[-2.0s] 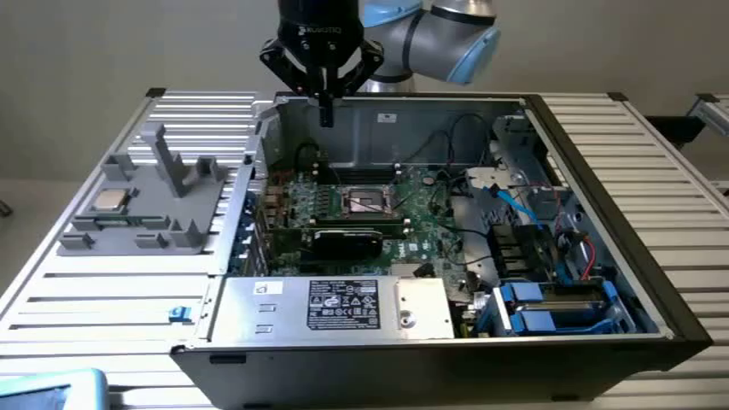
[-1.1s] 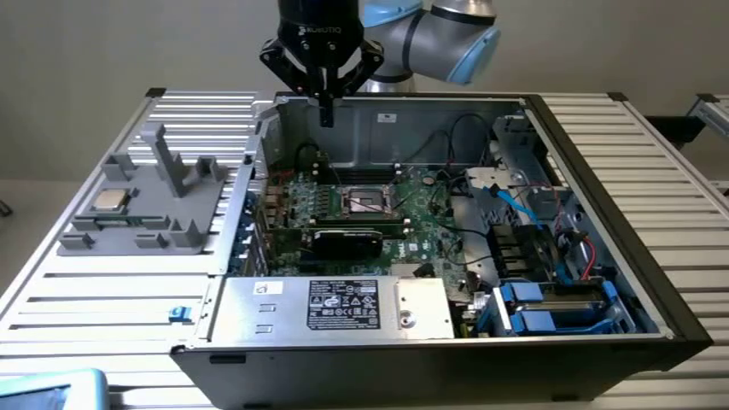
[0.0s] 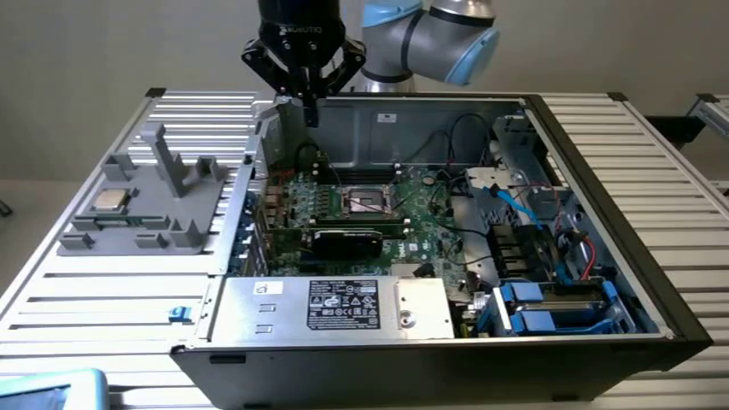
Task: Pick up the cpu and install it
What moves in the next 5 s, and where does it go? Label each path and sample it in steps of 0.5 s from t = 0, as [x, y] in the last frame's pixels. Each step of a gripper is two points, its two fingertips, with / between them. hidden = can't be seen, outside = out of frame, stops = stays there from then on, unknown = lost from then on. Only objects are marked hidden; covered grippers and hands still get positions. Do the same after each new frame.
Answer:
gripper: [314, 123]/[313, 123] [296, 123]/[294, 123] [276, 123]/[275, 123] [257, 123]/[256, 123] [238, 123]/[237, 123] [221, 123]/[220, 123] [210, 123]/[209, 123] [202, 123]/[201, 123] [189, 122]/[188, 122] [178, 121]/[176, 121] [167, 121]/[165, 121]

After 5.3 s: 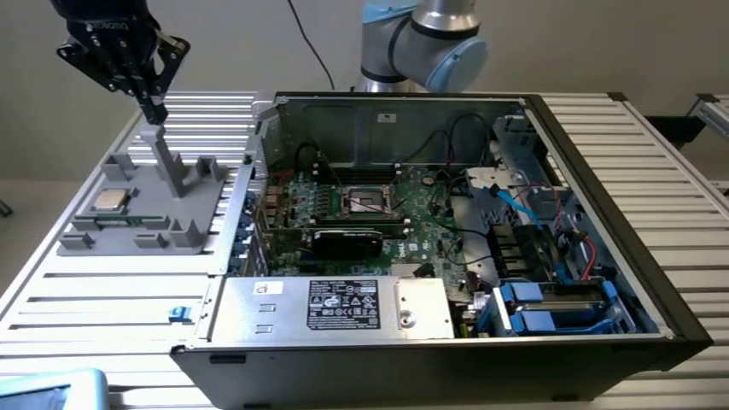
gripper: [160, 120]/[159, 120] [151, 120]/[149, 120] [145, 120]/[144, 120] [145, 120]/[144, 120] [139, 120]/[138, 120] [128, 120]/[127, 119] [121, 119]/[120, 119] [113, 119]/[111, 119] [101, 119]/[100, 119] [90, 118]/[89, 118] [83, 115]/[81, 115]

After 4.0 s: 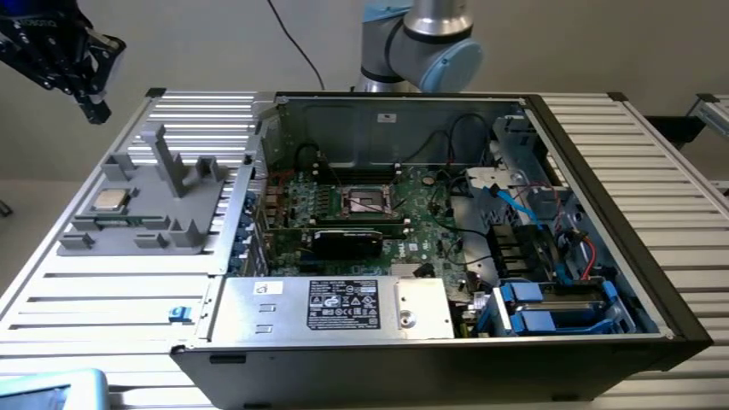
gripper: [101, 119]/[100, 119] [90, 118]/[89, 118] [83, 115]/[81, 115] [79, 112]/[77, 112] [80, 108]/[79, 108] [77, 107]/[76, 107] [75, 106]/[74, 106] [79, 104]/[78, 104] [77, 102]/[76, 102] [71, 101]/[70, 100] [64, 99]/[63, 99]

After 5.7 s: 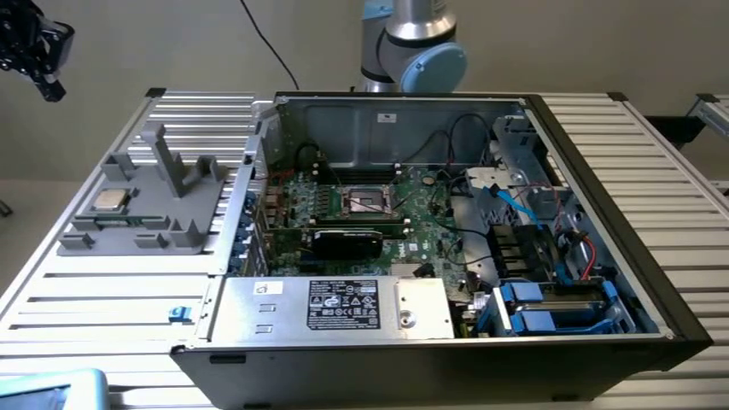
gripper: [56, 97]/[55, 97] [56, 97]/[55, 97] [57, 97]/[56, 97] [57, 97]/[56, 97] [57, 97]/[56, 97] [61, 97]/[52, 98] [68, 97]/[45, 97] [75, 95]/[35, 95] [78, 98]/[29, 98] [80, 103]/[31, 103] [81, 108]/[33, 109]

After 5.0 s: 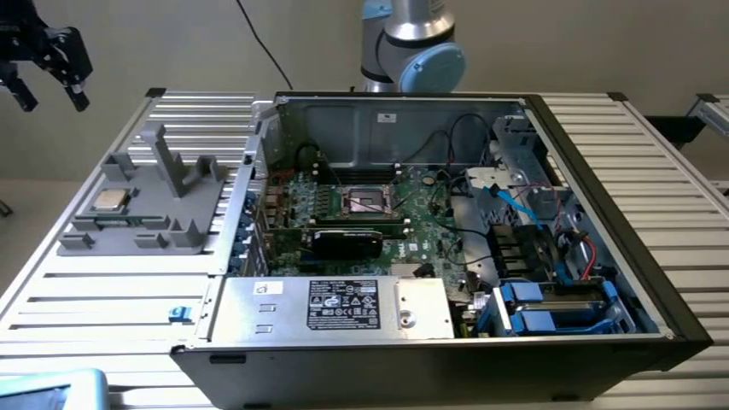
gripper: [81, 108]/[33, 109] [83, 109]/[35, 109] [85, 112]/[38, 112] [88, 117]/[41, 118] [89, 122]/[43, 122] [89, 126]/[43, 127] [92, 132]/[46, 132] [95, 137]/[50, 137] [97, 142]/[53, 142] [99, 147]/[55, 148] [101, 152]/[57, 153]

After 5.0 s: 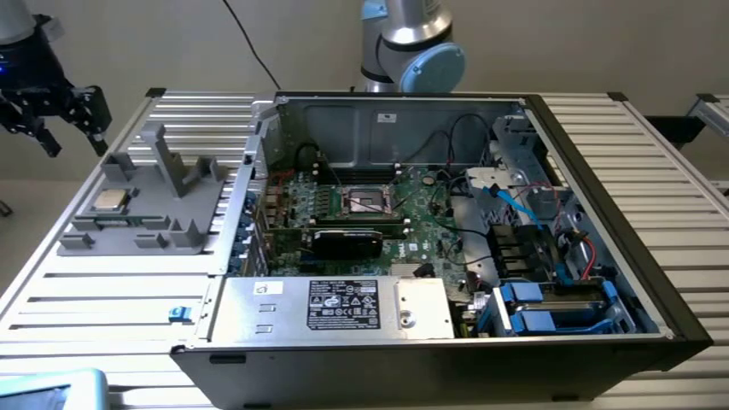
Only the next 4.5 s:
gripper: [101, 152]/[57, 153] [104, 156]/[60, 158] [108, 160]/[60, 162] [109, 165]/[61, 167] [109, 168]/[61, 169] [111, 172]/[64, 173] stops

